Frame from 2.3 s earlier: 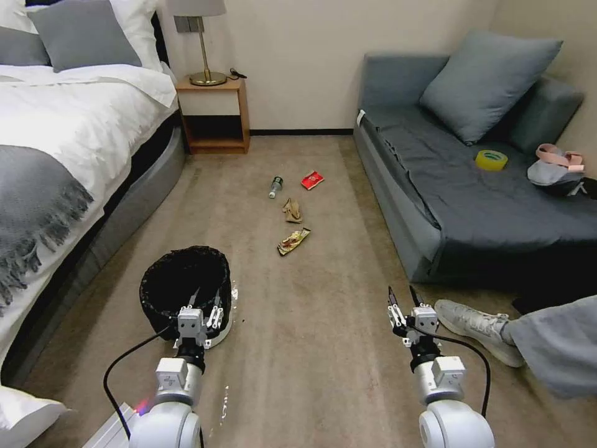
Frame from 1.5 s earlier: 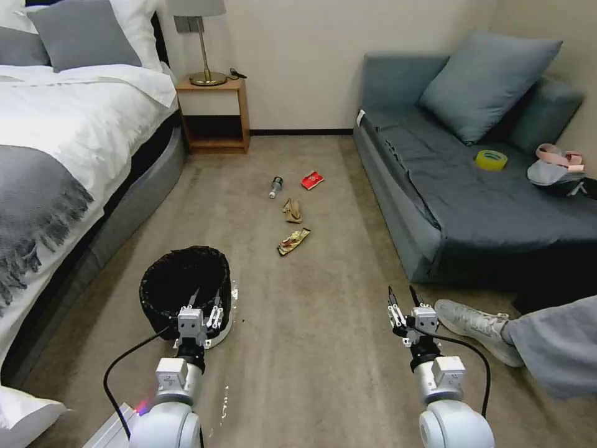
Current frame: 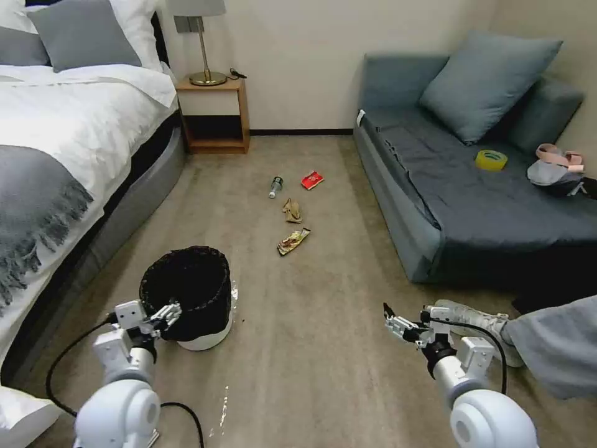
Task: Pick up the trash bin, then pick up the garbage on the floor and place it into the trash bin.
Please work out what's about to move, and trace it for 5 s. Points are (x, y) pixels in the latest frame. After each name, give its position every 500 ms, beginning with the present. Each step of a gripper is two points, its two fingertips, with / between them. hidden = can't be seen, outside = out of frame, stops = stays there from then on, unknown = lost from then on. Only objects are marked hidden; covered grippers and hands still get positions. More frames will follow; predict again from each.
trash bin with black liner: (187, 297) (187, 297) (187, 297) (187, 297) (187, 297) (187, 297) (185, 295) (184, 292) (171, 295) (156, 289) (148, 290)
robot's left gripper: (129, 311)/(174, 298) (90, 295)/(142, 280) (87, 293)/(139, 279) (84, 285)/(130, 270) (104, 280)/(143, 265) (125, 291)/(160, 277) (137, 290)/(161, 281) (140, 293)/(146, 291) (130, 290)/(132, 289) (111, 268)/(113, 268) (97, 281)/(99, 281)
robot's right gripper: (426, 310)/(386, 307) (420, 319)/(380, 317) (421, 293)/(381, 297) (417, 298)/(378, 301) (412, 301)/(374, 302) (409, 302)/(371, 302) (408, 302)/(369, 303) stops

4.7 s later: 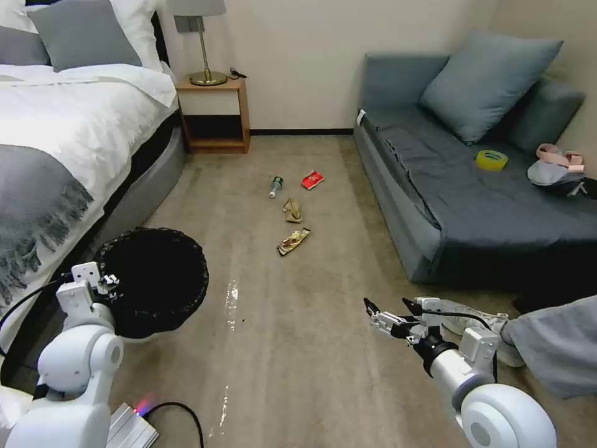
yellow snack wrapper: (294, 242) (294, 242) (294, 243) (293, 251) (293, 262) (293, 273) (293, 289) (292, 306) (291, 335) (289, 366) (288, 396)
crumpled brown paper: (292, 211) (292, 211) (292, 212) (292, 219) (292, 227) (292, 235) (292, 248) (291, 261) (290, 281) (289, 304) (288, 324)
robot's left gripper: (103, 272)/(106, 272) (95, 281)/(97, 280) (97, 281)/(99, 280) (97, 279)/(99, 278) (96, 280)/(99, 279) (96, 280)/(98, 279) (96, 279)/(99, 279) (96, 279)/(98, 279) (97, 277)/(100, 277) (98, 279)/(100, 278) (100, 284)/(102, 283)
robot's right gripper: (406, 302)/(367, 302) (404, 304)/(365, 304) (403, 303)/(365, 303) (403, 303)/(364, 303) (402, 303)/(364, 303) (400, 304)/(362, 304) (398, 305)/(360, 305) (395, 306)/(358, 307) (393, 306)/(356, 307) (392, 307)/(354, 309) (390, 306)/(353, 312)

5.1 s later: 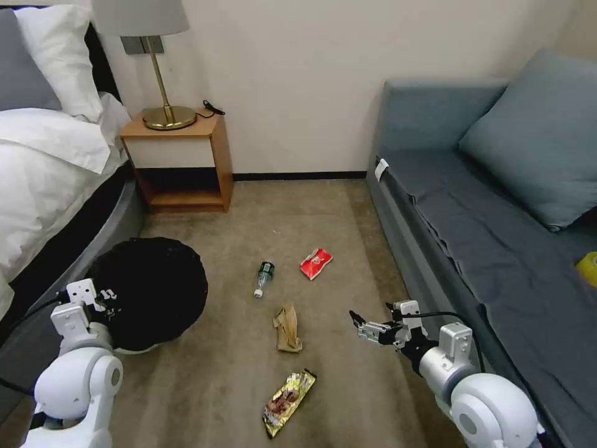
trash bin with black liner: (148, 294) (147, 294) (134, 301) (123, 301) (122, 300) (126, 298) (118, 298) (118, 300) (114, 299) (110, 299) (106, 299)
robot's left gripper: (100, 286)/(103, 285) (99, 288)/(101, 287) (86, 293)/(89, 292) (71, 293)/(73, 292) (70, 293)/(72, 292) (73, 291)/(75, 290) (65, 291)/(68, 291) (65, 294)/(67, 293) (62, 295)/(64, 294) (55, 294)/(57, 293) (51, 294)/(54, 293)
robot's right gripper: (389, 306)/(353, 314) (363, 303)/(333, 320) (314, 310)/(291, 332) (320, 338)/(302, 364) (322, 354)/(305, 382) (320, 359)/(304, 388) (317, 362)/(302, 392) (325, 363)/(311, 391) (319, 368)/(306, 393) (314, 378)/(308, 388) (313, 381)/(313, 381)

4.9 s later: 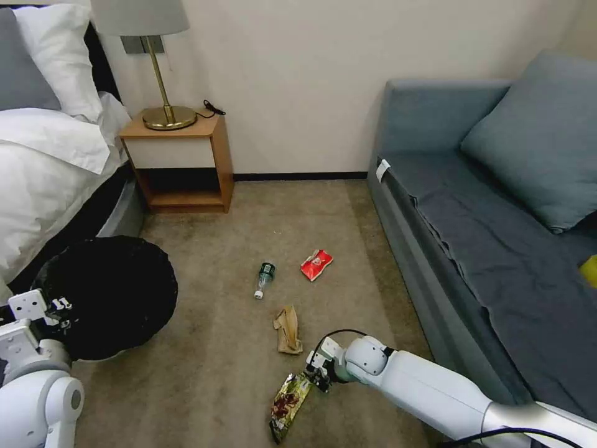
trash bin with black liner: (106, 298) (103, 303) (106, 304) (126, 302) (130, 304) (128, 304) (126, 304) stops
yellow snack wrapper: (290, 406) (293, 386) (309, 319) (321, 304) stops
robot's left gripper: (52, 294)/(55, 293) (49, 298)/(51, 298) (55, 298)/(58, 298) (84, 293)/(86, 292) (84, 295)/(87, 295) (78, 299)/(81, 298) stops
robot's right gripper: (313, 382)/(313, 382) (316, 362)/(316, 362) (321, 289)/(321, 289) (312, 252)/(312, 252) (317, 287)/(317, 287) (313, 301)/(313, 301) (325, 304)/(319, 313) (339, 303)/(325, 324) (342, 308)/(328, 331) (340, 310)/(327, 333) (338, 313)/(331, 327)

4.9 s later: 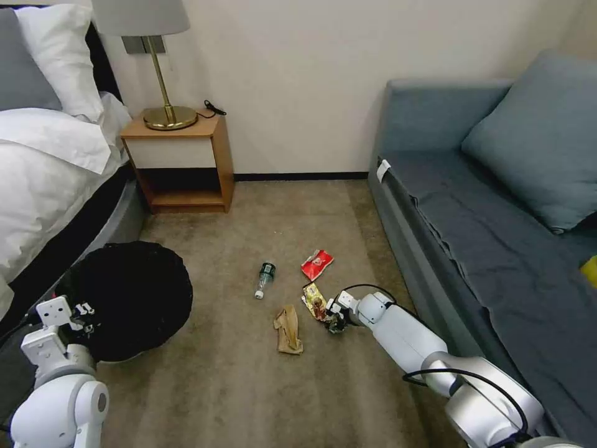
trash bin with black liner: (125, 301) (122, 300) (123, 300) (125, 299) (129, 297) (140, 294) (157, 287) (169, 282) (168, 281) (159, 282) (149, 283)
yellow snack wrapper: (319, 304) (317, 303) (317, 303) (313, 296) (304, 268) (274, 247) (209, 257) (171, 262) (166, 279) (153, 308) (145, 310)
robot's left gripper: (75, 299)/(77, 298) (72, 297)/(74, 296) (72, 297)/(75, 296) (74, 297)/(77, 296) (77, 293)/(80, 292) (89, 287)/(91, 287) (114, 279)/(116, 279) (125, 275)/(127, 274) (123, 275)/(125, 274) (96, 277)/(98, 276) (84, 281)/(86, 281)
robot's right gripper: (339, 312)/(330, 328) (337, 318)/(333, 326) (338, 323)/(337, 323) (334, 315)/(334, 315) (329, 286)/(328, 286) (301, 257)/(301, 257) (234, 259)/(234, 259) (202, 288)/(202, 288) (210, 277)/(204, 290) (228, 253)/(212, 281) (277, 267)/(259, 292)

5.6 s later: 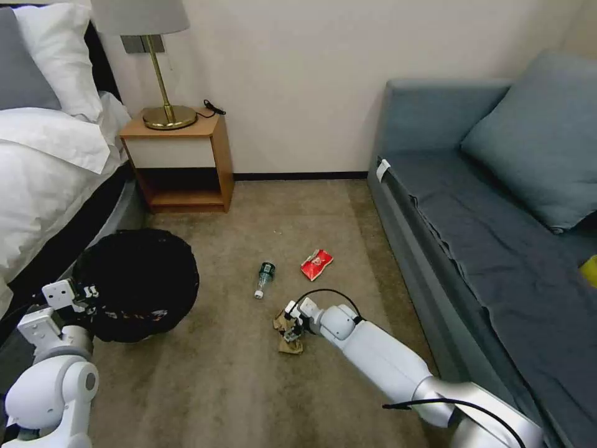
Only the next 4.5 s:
yellow snack wrapper: (134, 312) (135, 312) (136, 313) (136, 314) (139, 314) (143, 314) (147, 313) (149, 313) (147, 315) (138, 317)
crumpled brown paper: (288, 330) (289, 331) (291, 332) (292, 333) (283, 292) (263, 261) (198, 268) (157, 284) (153, 307) (144, 309)
robot's left gripper: (86, 282)/(88, 281) (89, 278)/(91, 278) (86, 281)/(88, 281) (87, 283)/(89, 282) (89, 285)/(91, 284) (93, 284)/(95, 284) (98, 283)/(100, 282) (98, 281)/(100, 280) (95, 283)/(97, 282) (84, 287)/(86, 286)
robot's right gripper: (298, 306)/(282, 331) (303, 320)/(286, 344) (302, 332)/(294, 344) (299, 338)/(299, 339) (296, 306)/(296, 306) (279, 258)/(279, 258) (185, 268)/(184, 268) (176, 278)/(172, 284) (183, 252)/(163, 276) (251, 225)/(223, 244)

